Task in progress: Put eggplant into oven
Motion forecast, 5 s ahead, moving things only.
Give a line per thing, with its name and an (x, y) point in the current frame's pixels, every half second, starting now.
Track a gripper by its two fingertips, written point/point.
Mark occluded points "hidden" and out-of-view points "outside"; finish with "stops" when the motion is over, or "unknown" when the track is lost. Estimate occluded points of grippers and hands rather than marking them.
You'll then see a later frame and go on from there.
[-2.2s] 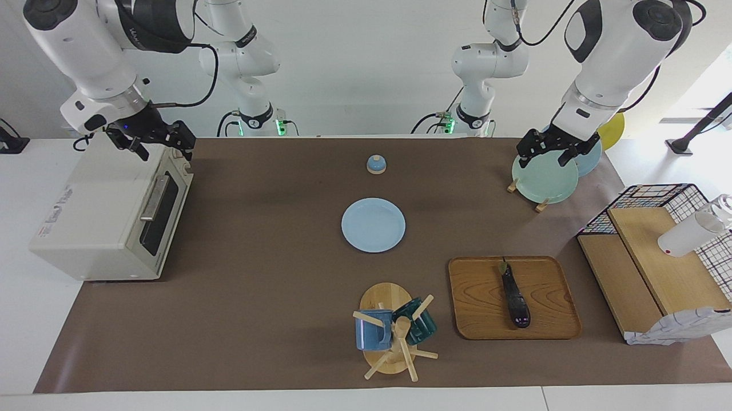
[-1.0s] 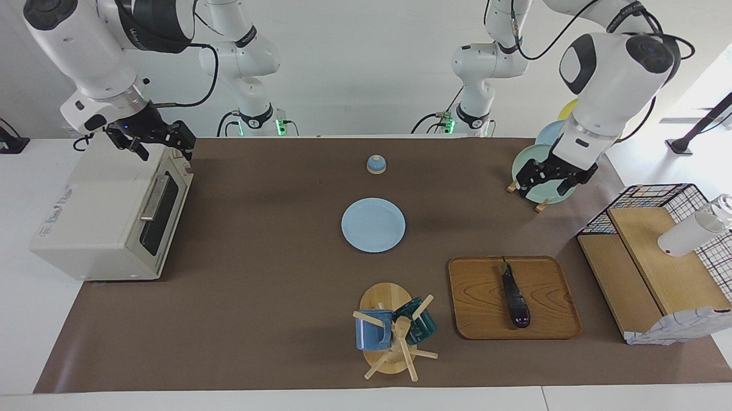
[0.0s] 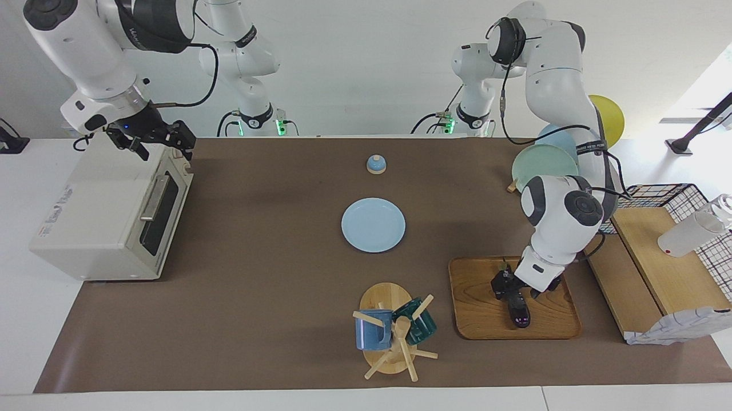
dark purple eggplant: (516, 297) (516, 294) (517, 286) (498, 264) (442, 227) (397, 210) (378, 215) (373, 220) stops
toaster oven door with glass window: (162, 215) (162, 215) (162, 215) (162, 215) (162, 215) (163, 215) (174, 217) (185, 222) (194, 228) (199, 230) (199, 231)
robot's left gripper: (501, 298)/(534, 296) (499, 298)/(528, 297) (507, 297)/(520, 296) (503, 261)/(516, 260) (429, 226)/(443, 225) (389, 211)/(400, 210) (372, 220)/(384, 220) (366, 224)/(379, 225) (384, 224)/(414, 222) (459, 232)/(490, 229) (503, 223)/(536, 222)
robot's right gripper: (147, 158)/(187, 158) (160, 168)/(180, 168) (171, 181)/(171, 181) (162, 186)/(163, 186) (154, 186)/(154, 186) (156, 189)/(156, 189) (187, 200)/(187, 200) (209, 211)/(209, 211) (225, 222)/(225, 222) (236, 227)/(237, 227) (306, 215)/(315, 214)

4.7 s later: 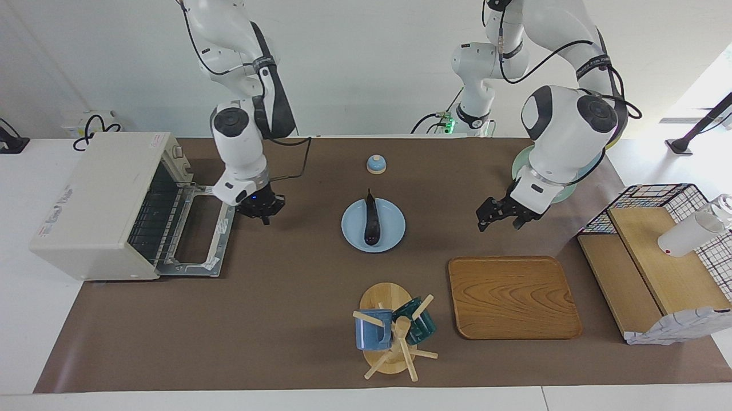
dark purple eggplant: (372, 223) (372, 223) (372, 223) (372, 223) (368, 222) (328, 224) (255, 221) (176, 215) (136, 214) (138, 218) (140, 220)
light blue plate: (373, 225) (373, 225) (373, 225) (374, 225) (369, 224) (331, 224) (264, 220) (189, 213) (153, 213) (154, 218) (155, 220)
robot's left gripper: (484, 229)/(516, 227) (516, 218)/(551, 217) (524, 206)/(561, 205) (519, 192)/(555, 191) (519, 169)/(555, 169) stops
robot's right gripper: (267, 223)/(268, 223) (339, 210)/(353, 209) (403, 222)/(413, 221) (401, 222)/(411, 221) (402, 220)/(403, 220) (373, 215)/(374, 214) (290, 220)/(291, 220) (222, 201)/(224, 201) (188, 200)/(189, 200) (186, 207)/(187, 207) (187, 206)/(188, 206)

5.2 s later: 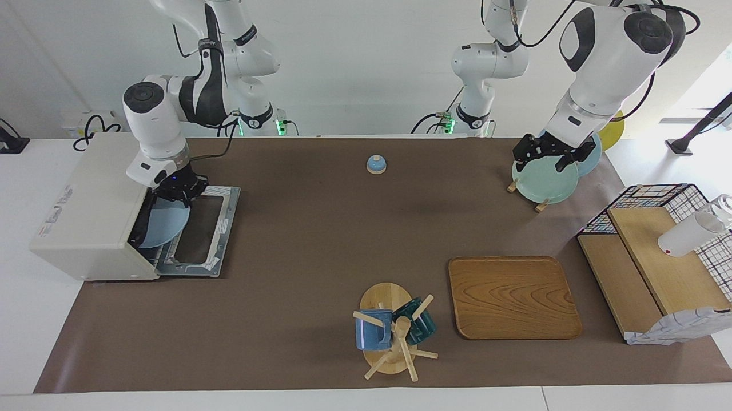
light blue plate: (156, 219) (159, 219) (164, 219) (164, 219) (164, 219) (164, 219) (164, 219) (163, 219) (153, 217) (141, 216) (132, 216)
toaster oven door with glass window: (199, 231) (199, 231) (199, 231) (199, 231) (199, 231) (199, 231) (199, 231) (198, 230) (190, 224) (175, 218) (162, 215)
robot's right gripper: (187, 206)/(189, 206) (186, 206)/(190, 205) (186, 206)/(191, 205) (209, 208)/(209, 208) (240, 228)/(240, 227) (238, 230)/(238, 230) (235, 231)/(235, 231) (234, 230)/(235, 230) (222, 223)/(223, 223) (177, 204)/(177, 204) (152, 196)/(152, 196)

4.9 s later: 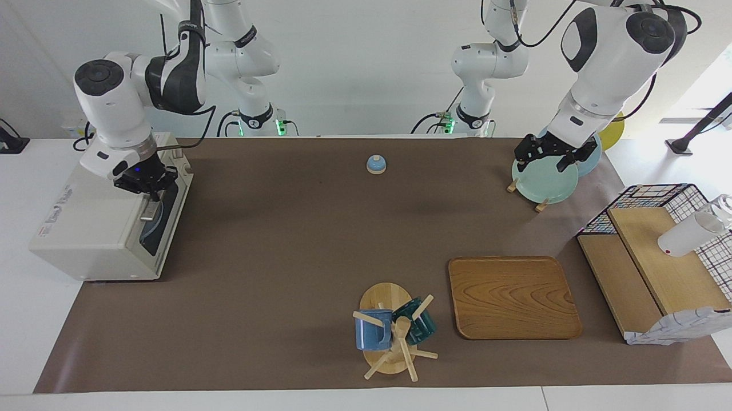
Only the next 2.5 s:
robot's right gripper: (155, 198)/(155, 198) (157, 173)/(158, 173) (158, 169)/(181, 168) (156, 163)/(197, 160) (153, 162)/(194, 159) (148, 161)/(188, 159)

